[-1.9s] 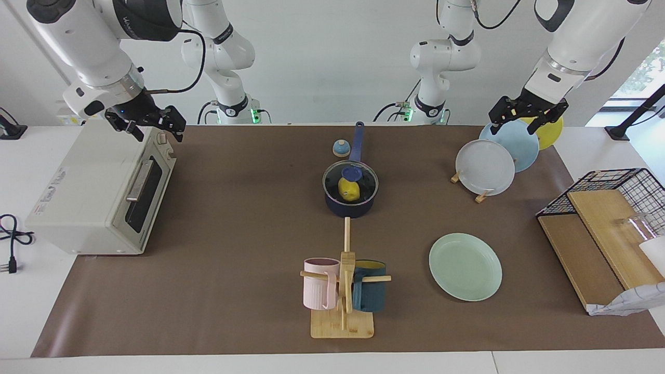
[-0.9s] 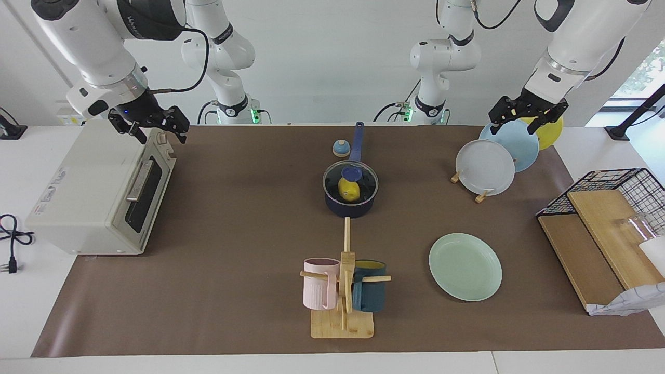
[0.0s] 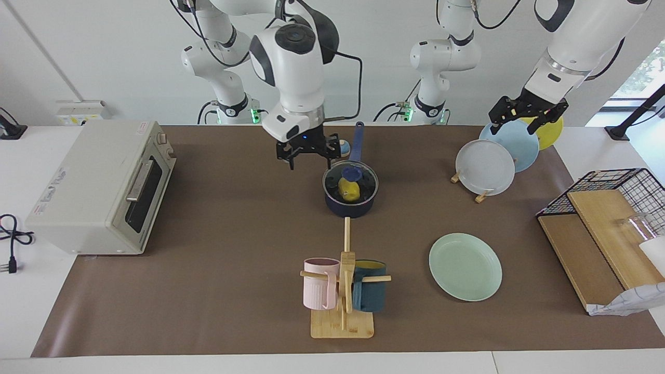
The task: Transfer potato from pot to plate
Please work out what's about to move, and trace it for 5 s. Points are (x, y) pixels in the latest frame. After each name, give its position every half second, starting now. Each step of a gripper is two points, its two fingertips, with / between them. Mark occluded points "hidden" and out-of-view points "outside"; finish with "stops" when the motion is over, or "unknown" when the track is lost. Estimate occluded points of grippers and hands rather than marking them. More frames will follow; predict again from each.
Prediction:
glass lid with blue knob: (350, 183) (350, 183) (350, 183) (351, 183) (351, 183) (351, 183) (351, 183) (332, 193) (249, 223) (222, 235) (217, 239)
robot's left gripper: (496, 132)/(530, 131) (496, 132)/(530, 131) (496, 132)/(530, 131) (496, 132)/(530, 131) (495, 132)/(530, 131) (492, 130)/(527, 130) (492, 130)/(527, 130) (491, 130)/(526, 130) (466, 135)/(500, 132) (389, 146)/(420, 142) (339, 170)/(365, 162)
robot's right gripper: (295, 169)/(329, 168) (334, 182)/(365, 182) (341, 180)/(370, 180) (341, 181)/(370, 181) (338, 179)/(367, 178) (340, 177)/(364, 177) (342, 178)/(362, 177) (323, 186)/(344, 185) (238, 218)/(261, 214) (205, 233)/(227, 228) (204, 238)/(225, 234)

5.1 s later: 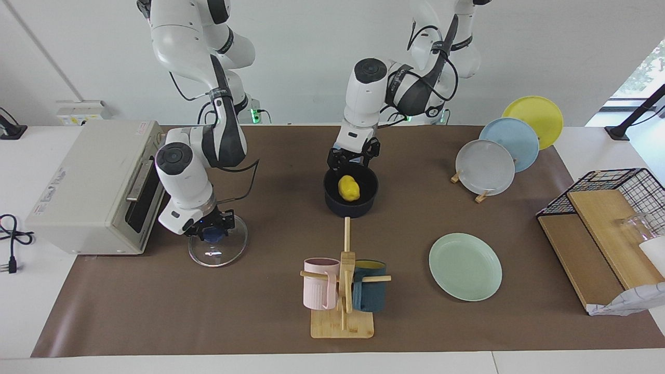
yellow potato: (349, 188) (349, 188) (349, 188) (349, 188) (349, 188) (349, 188) (349, 188) (357, 188) (427, 183) (473, 228) (474, 258)
robot's left gripper: (338, 174)/(364, 166) (340, 180)/(365, 173) (332, 184)/(357, 178) (332, 184)/(356, 178) (332, 183)/(356, 177) (334, 183)/(352, 178) (337, 183)/(350, 180) (344, 184)/(357, 180) (406, 172)/(420, 169) (469, 213)/(485, 211) (465, 249)/(481, 251)
robot's right gripper: (204, 238)/(225, 234) (196, 237)/(228, 232) (163, 188)/(200, 184) (143, 149)/(183, 147) (141, 146)/(179, 145) (135, 142)/(174, 141) stops

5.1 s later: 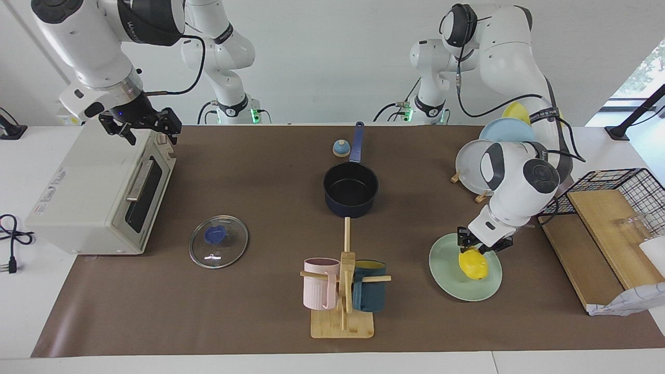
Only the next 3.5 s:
robot's left gripper: (464, 250)/(480, 252) (462, 251)/(477, 254) (461, 250)/(483, 254) (497, 231)/(532, 233) (520, 158)/(556, 157) (501, 139)/(534, 137) (506, 127)/(542, 127) (503, 132)/(538, 131)

